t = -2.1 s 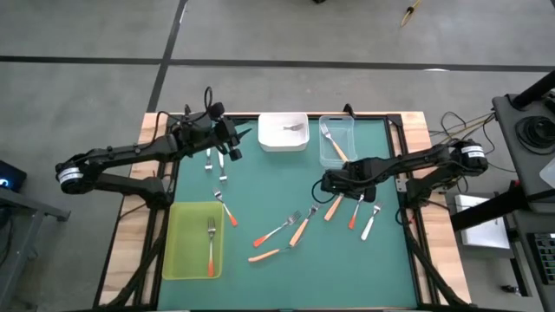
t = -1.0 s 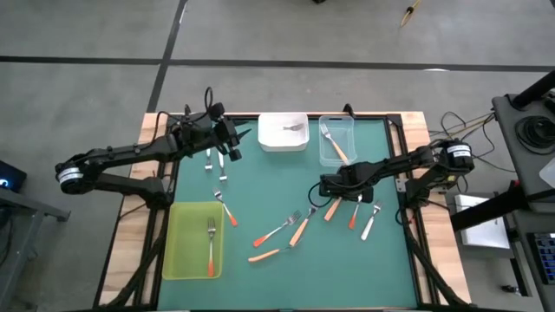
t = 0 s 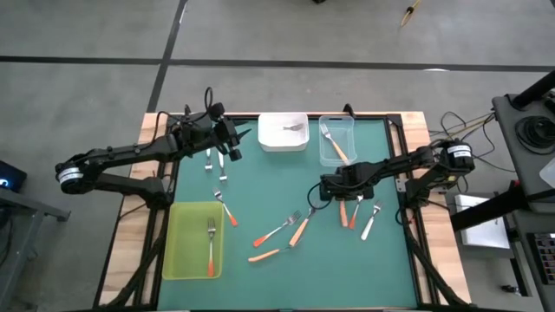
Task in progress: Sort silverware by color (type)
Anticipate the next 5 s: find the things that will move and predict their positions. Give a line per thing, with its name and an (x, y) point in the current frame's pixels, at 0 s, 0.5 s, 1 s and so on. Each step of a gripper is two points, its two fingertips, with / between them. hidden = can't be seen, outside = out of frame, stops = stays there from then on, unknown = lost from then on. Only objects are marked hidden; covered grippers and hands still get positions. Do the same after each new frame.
peach-handled fork: (342, 203) (340, 200) (333, 180) (327, 152) (337, 141) (343, 135) (342, 136) (341, 136) (340, 136) stops
robot's left gripper: (248, 122)/(250, 128) (248, 122)/(250, 128) (248, 121)/(251, 127) (249, 116)/(252, 122) (243, 107)/(246, 112) stops
robot's right gripper: (340, 197)/(341, 197) (339, 195)/(340, 195) (319, 178)/(320, 178) (323, 140)/(324, 140) (338, 127)/(339, 127) (337, 133)/(338, 133) (339, 134)/(340, 133) (338, 130)/(339, 130) (338, 130)/(339, 130) (337, 134)/(338, 134) (336, 135)/(337, 135)

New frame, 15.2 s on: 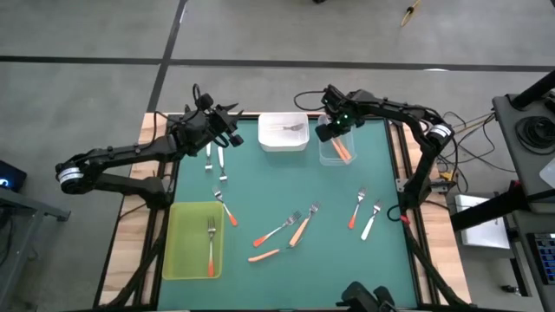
robot's left gripper: (238, 104)/(242, 109) (238, 104)/(242, 109) (238, 104)/(242, 109) (238, 103)/(242, 108) (239, 108)/(243, 112) (244, 128)/(248, 132) (245, 123)/(249, 127) (234, 139)/(238, 143) (217, 157)/(220, 160) stops
robot's right gripper: (332, 135)/(333, 135) (332, 135)/(333, 135) (332, 135)/(333, 135) (331, 135)/(334, 134) (328, 124)/(331, 122) (322, 119)/(324, 117) (327, 121)/(329, 119) (323, 122)/(325, 119) stops

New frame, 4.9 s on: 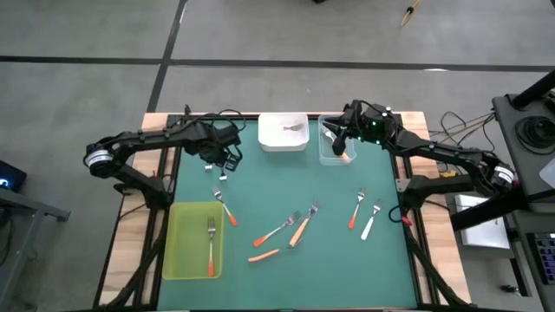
white-handled fork: (222, 165) (222, 165) (222, 165) (222, 165) (222, 164) (223, 159) (225, 159) (232, 165) (251, 167) (261, 166) (264, 164)
robot's left gripper: (216, 159)/(220, 161) (219, 157)/(225, 159) (219, 157)/(228, 161) (219, 156)/(227, 160) (221, 159)/(226, 162) (225, 159)/(226, 160) (226, 157)/(226, 157) (230, 163)/(230, 163) (256, 165)/(256, 165) (265, 163)/(265, 163) (267, 162)/(267, 162)
robot's right gripper: (322, 123)/(324, 120) (322, 123)/(324, 120) (322, 123)/(324, 121) (322, 123)/(324, 121) (322, 123)/(323, 121) (322, 123)/(323, 121) (321, 126)/(322, 123) (316, 128)/(317, 125) (298, 146)/(298, 144) (281, 163)/(281, 154) (272, 165)/(270, 154)

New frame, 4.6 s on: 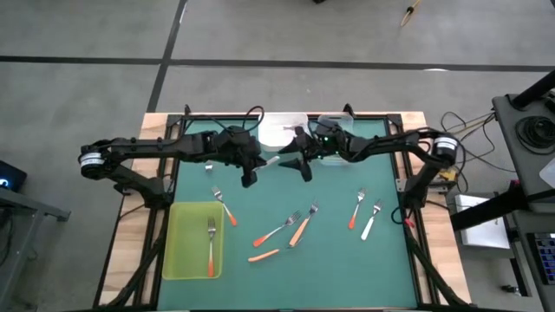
white-handled fork: (263, 166) (264, 164) (267, 160) (278, 148) (298, 132) hidden hidden hidden hidden hidden hidden
robot's left gripper: (266, 163)/(266, 163) (267, 161)/(267, 161) (267, 161)/(267, 161) (263, 143)/(265, 150) (250, 120)/(253, 131) (239, 117)/(243, 128) (233, 112)/(239, 121) stops
robot's right gripper: (279, 163)/(278, 153) (271, 164)/(269, 154) (270, 158)/(270, 157) (276, 149)/(276, 149) (292, 121)/(292, 121) (296, 113)/(296, 113) (288, 113)/(289, 112) (287, 113)/(288, 112) (282, 116)/(283, 115) (279, 117)/(281, 116) (272, 118)/(277, 114)

